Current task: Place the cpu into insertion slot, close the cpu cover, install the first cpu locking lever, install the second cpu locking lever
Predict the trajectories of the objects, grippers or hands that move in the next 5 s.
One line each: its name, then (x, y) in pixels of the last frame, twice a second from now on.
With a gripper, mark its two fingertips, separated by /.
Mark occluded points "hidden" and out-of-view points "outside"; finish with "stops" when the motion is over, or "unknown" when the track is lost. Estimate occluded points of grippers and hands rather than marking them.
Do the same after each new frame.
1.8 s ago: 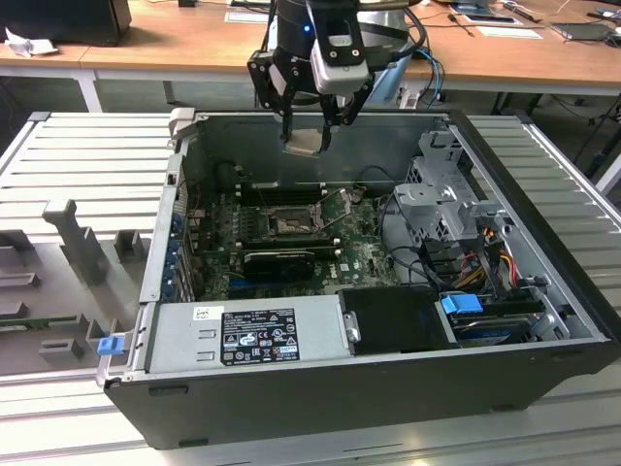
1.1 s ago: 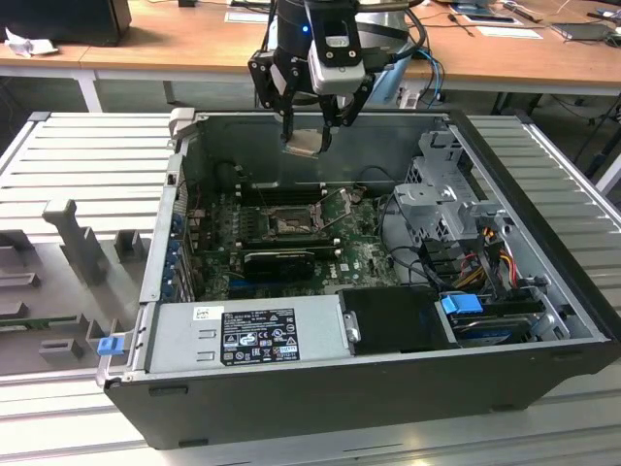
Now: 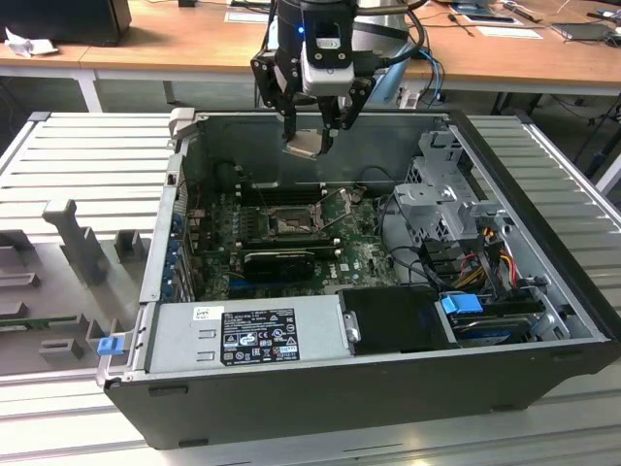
gripper: (325, 162)/(293, 152) (326, 164)/(294, 152) (326, 165)/(295, 153) (326, 167)/(295, 155) (325, 170)/(295, 157) (325, 171)/(296, 158) (325, 172)/(297, 158) stops

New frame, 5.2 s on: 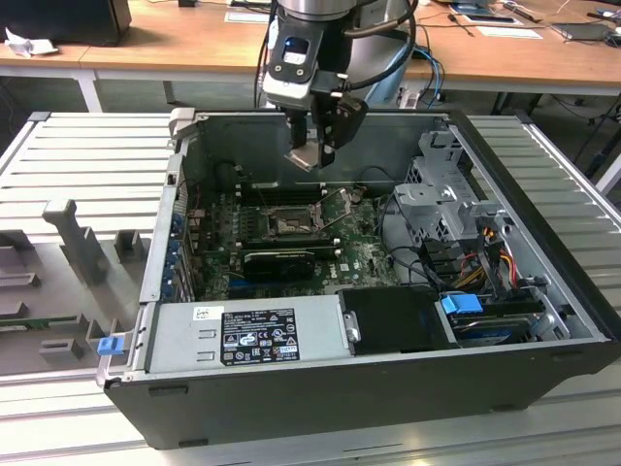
square silver CPU: (309, 155) (309, 156) (309, 158) (309, 160) (310, 162) (310, 164) (311, 166) (311, 169) (311, 171) stops
gripper: (325, 177)/(301, 160) (325, 180)/(303, 162) (323, 181)/(302, 162) (323, 183)/(304, 164) (322, 186)/(306, 165) (321, 187)/(308, 166) (320, 189)/(309, 168) (319, 191)/(311, 169) (318, 194)/(313, 172) (317, 200)/(313, 178) (316, 202)/(314, 179)

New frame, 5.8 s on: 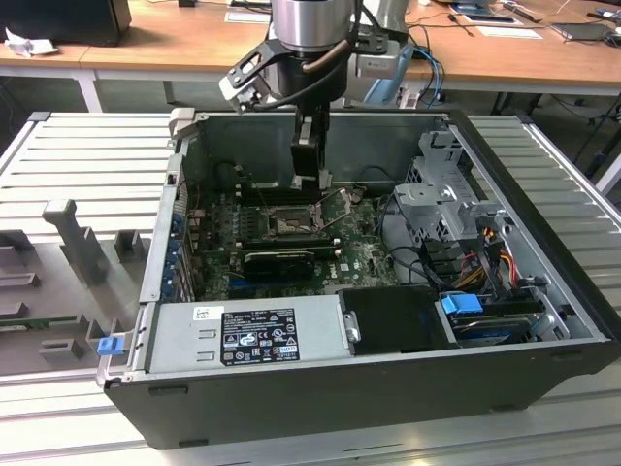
square silver CPU: (310, 180) (310, 182) (310, 185) (310, 188) (310, 190) (309, 193) (309, 196) (308, 199) (307, 203) stops
gripper: (313, 205)/(317, 183) (314, 208)/(315, 186) (314, 210)/(314, 187) (314, 212)/(314, 190) (314, 215)/(314, 192) (313, 217)/(314, 195) (314, 220)/(313, 197) (314, 224)/(310, 202) (312, 229)/(309, 206) stops

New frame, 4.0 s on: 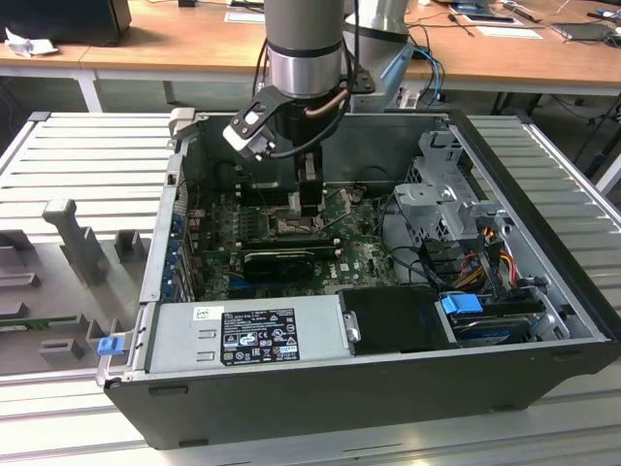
square silver CPU: (307, 203) (307, 204) (306, 206) (305, 208) (304, 208) (303, 209) (303, 210) (303, 210) (302, 210) (300, 211) (297, 213)
gripper: (312, 229)/(309, 206) (311, 230)/(308, 208) (311, 232)/(308, 209) (309, 233)/(306, 211) (308, 235)/(305, 212) (308, 236)/(305, 214) (308, 236)/(305, 214) (307, 235)/(303, 213) (306, 234)/(302, 212) (303, 235)/(300, 213) (300, 235)/(297, 214)

